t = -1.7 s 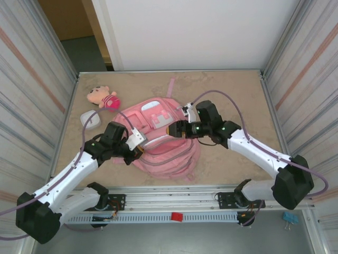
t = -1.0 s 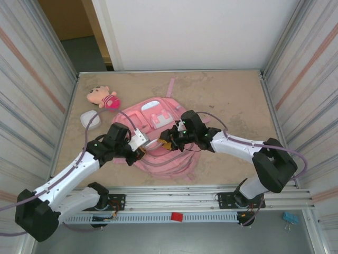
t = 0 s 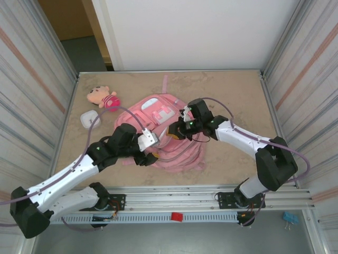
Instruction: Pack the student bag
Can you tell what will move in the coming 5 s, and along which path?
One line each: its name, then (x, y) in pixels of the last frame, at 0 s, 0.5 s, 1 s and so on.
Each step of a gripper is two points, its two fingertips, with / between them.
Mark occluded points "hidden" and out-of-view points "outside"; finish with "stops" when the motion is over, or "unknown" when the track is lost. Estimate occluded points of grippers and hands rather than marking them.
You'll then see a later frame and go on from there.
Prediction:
pink backpack: (161, 133) (164, 133) (167, 133) (168, 134) (167, 134) (166, 134) (165, 134) (163, 134) (160, 134) (158, 134) (157, 135)
robot's left gripper: (151, 140)/(158, 153) (157, 136)/(159, 148) (166, 142)/(166, 143) (170, 145)/(170, 145) (173, 144)/(174, 145) (173, 140)/(173, 141) (173, 138)/(174, 138) (172, 139)/(172, 140) (168, 139)/(169, 139) (166, 140)/(167, 140) (166, 140)/(166, 140)
robot's right gripper: (167, 134)/(168, 135) (170, 134)/(171, 135) (174, 128)/(180, 131) (185, 146)/(193, 145) (178, 152)/(186, 149) (182, 146)/(183, 146) (185, 143)/(185, 142) (183, 141)/(190, 140) (183, 142)/(184, 141) (179, 146)/(182, 144) (171, 143)/(177, 138)

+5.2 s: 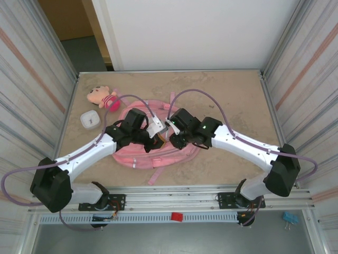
pink backpack: (156, 135) (156, 135) (156, 135) (156, 135) (157, 135) (160, 131) (170, 129) (172, 130) (172, 130) (169, 131) (166, 132)
robot's left gripper: (165, 140)/(165, 141) (164, 139)/(165, 140) (164, 139)/(164, 139) (161, 138)/(162, 140) (129, 143)/(142, 141) (128, 152)/(139, 145) (133, 119)/(142, 110) (150, 141)/(154, 132) (161, 137)/(162, 134) (145, 135)/(146, 134) (138, 129)/(147, 127)
robot's right gripper: (173, 141)/(176, 139) (177, 141)/(178, 140) (179, 144)/(179, 143) (185, 139)/(185, 139) (187, 141)/(187, 140) (182, 148)/(182, 148) (169, 149)/(169, 149) (167, 150)/(168, 150) (166, 150)/(167, 150) (186, 143)/(186, 142) (182, 146)/(183, 146)

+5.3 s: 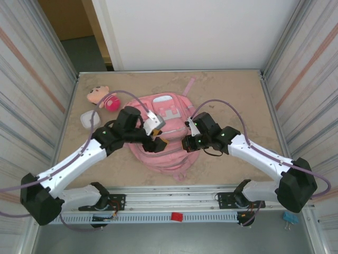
pink backpack: (164, 133) (163, 133) (163, 134) (162, 135) (162, 135) (162, 134) (163, 131) (169, 122) (175, 117) stops
robot's left gripper: (161, 130)/(168, 140) (173, 128)/(175, 140) (174, 135)/(174, 136) (174, 140)/(174, 141) (173, 138)/(173, 145) (136, 112)/(152, 115) (129, 147)/(139, 143) (141, 131)/(149, 128) (133, 118)/(149, 114) (100, 126)/(120, 126) (103, 125)/(121, 127)
robot's right gripper: (182, 146)/(183, 145) (182, 146)/(182, 145) (188, 139)/(188, 139) (189, 136)/(189, 136) (187, 130)/(196, 131) (185, 105)/(200, 105) (179, 143)/(192, 142) (185, 132)/(197, 134) (198, 119)/(213, 121) (229, 114)/(248, 116) (225, 121)/(241, 122)

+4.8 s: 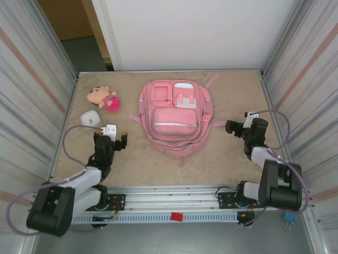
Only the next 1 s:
robot's left gripper: (101, 130)/(120, 131) (96, 118)/(115, 117) (97, 118)/(115, 117)
robot's right gripper: (230, 122)/(247, 124) (224, 119)/(241, 119) (225, 118)/(242, 119)

